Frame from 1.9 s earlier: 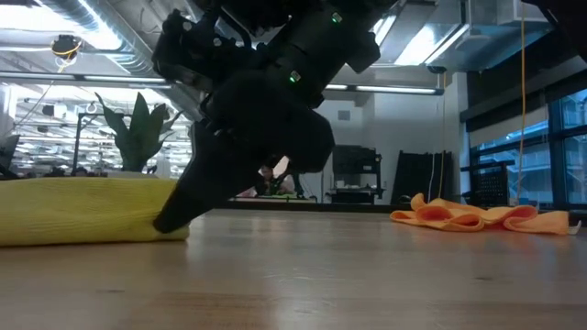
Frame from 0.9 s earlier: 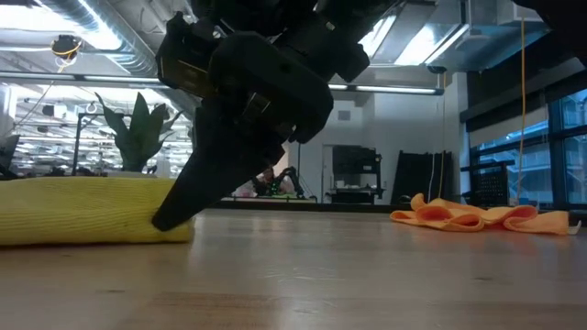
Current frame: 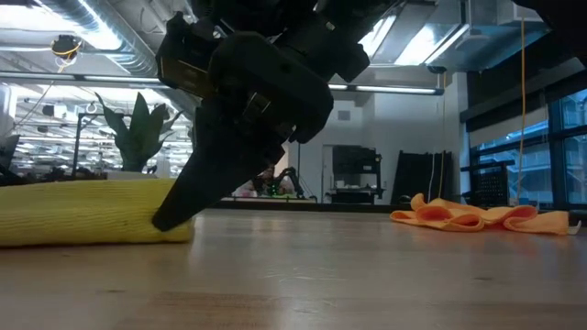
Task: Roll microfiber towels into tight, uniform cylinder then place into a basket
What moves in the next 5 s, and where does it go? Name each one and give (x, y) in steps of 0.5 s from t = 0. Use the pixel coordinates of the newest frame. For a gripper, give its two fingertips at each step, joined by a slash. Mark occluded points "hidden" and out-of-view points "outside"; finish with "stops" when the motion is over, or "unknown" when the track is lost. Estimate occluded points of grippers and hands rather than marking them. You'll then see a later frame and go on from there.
yellow microfiber towel: (93, 213) (93, 212) (94, 210) (96, 201) (97, 196) (104, 181) (117, 193) (124, 199) (126, 187) (126, 186) (122, 189)
robot's right gripper: (160, 221)/(160, 221) (160, 221)/(160, 221) (160, 218)/(161, 219) (160, 182)/(161, 183) (159, 171)/(159, 172) (150, 120)/(151, 122) (207, 166)/(208, 167) (228, 181)/(229, 181) (236, 156)/(236, 157) (244, 155)/(245, 155) (242, 166)/(242, 166)

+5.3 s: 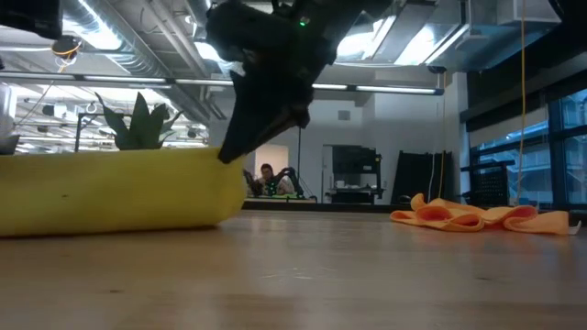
yellow microfiber towel: (117, 192) (108, 191) (118, 188) (111, 179) (102, 181) (104, 183) (122, 182) (137, 172) (126, 180) (124, 193) (128, 206)
robot's right gripper: (228, 161)/(229, 161) (215, 161)/(215, 161) (229, 157)/(230, 158) (216, 149)/(216, 149) (197, 143)/(197, 143) (194, 147)/(194, 148) (214, 142)/(214, 143) (247, 105)/(247, 108) (223, 121)/(224, 122) (216, 153)/(217, 154) (212, 168)/(213, 168)

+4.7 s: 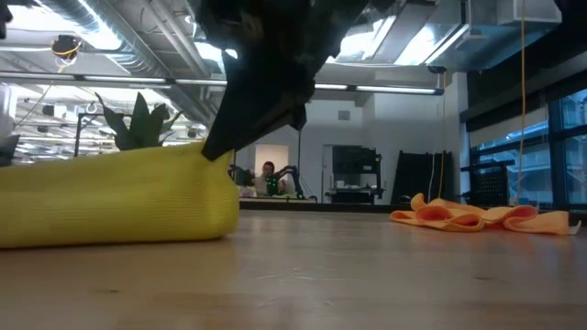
yellow microfiber towel: (124, 199) (124, 209) (112, 217) (111, 217) (116, 213) (124, 207) (123, 208) (122, 210) (122, 212) (131, 212) (150, 208)
robot's right gripper: (212, 157)/(213, 157) (214, 195)/(214, 195) (211, 214)/(212, 214) (202, 214)/(205, 215) (197, 200)/(205, 202) (194, 157)/(195, 151) (165, 221)/(158, 202) (180, 237)/(177, 221) (188, 234)/(188, 233) (204, 237)/(204, 237) (217, 190)/(217, 190)

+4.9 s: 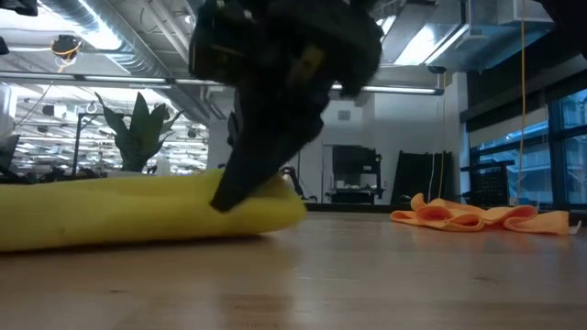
yellow microfiber towel: (150, 211) (149, 197) (150, 199) (139, 197) (133, 201) (121, 194) (124, 194) (132, 204) (154, 210) (167, 198) (170, 203)
robot's left gripper: outside (44, 131)/(35, 134) (29, 216)/(11, 220) (26, 241)/(7, 247) (18, 246)/outside (29, 170)/(12, 173) (51, 54)/(35, 52) (85, 182)/(76, 186) (83, 227)/(75, 232) (81, 231)/(73, 236) (81, 233)/(73, 238)
robot's right gripper: (219, 207)/(219, 207) (215, 166)/(215, 166) (209, 162)/(209, 162) (181, 157)/(181, 157) (197, 182)/(197, 182) (207, 199)/(207, 199) (207, 199)/(207, 199) (206, 200)/(206, 200) (206, 200)/(206, 200) (205, 148)/(206, 148) (216, 133)/(216, 134)

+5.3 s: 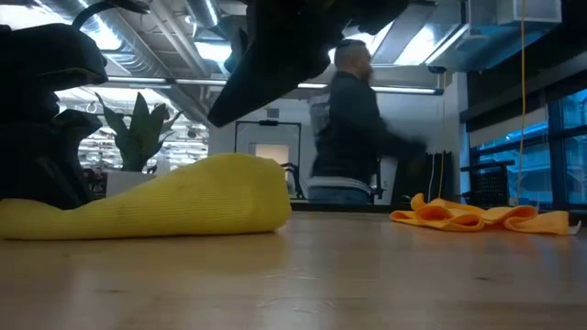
yellow microfiber towel: (170, 203) (170, 203) (169, 204) (158, 209) (148, 214) (145, 213) (147, 212) (195, 189) (310, 131) (426, 73) hidden
robot's left gripper: (81, 233)/(72, 238) (81, 234)/(72, 239) (80, 234)/(72, 239) (81, 234)/(72, 239) (81, 234)/(72, 239) (81, 234)/(72, 239) (81, 234)/(72, 239) (76, 208)/(66, 213) (61, 126)/(50, 128) (51, 110)/(40, 111) (74, 83)/(61, 82)
robot's right gripper: (215, 118)/(214, 119) (215, 109)/(202, 119) (206, 186)/(192, 167) (211, 197)/(197, 174) (211, 237)/(202, 211) (213, 241)/(211, 227) (215, 238)/(215, 236) (220, 223)/(220, 221) (255, 132)/(255, 132) (409, 61)/(407, 62) outside

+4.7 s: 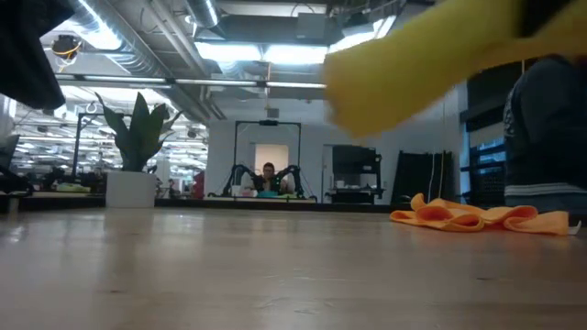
robot's left gripper: (53, 105)/(41, 106) (90, 50)/(75, 45) outside outside outside (136, 1)/outside (136, 3)/outside (139, 5)/outside outside outside outside
robot's right gripper: (513, 38)/(508, 40) outside outside outside outside outside outside outside (429, 80)/(433, 82) (436, 200)/(442, 193) (452, 234)/(456, 224)

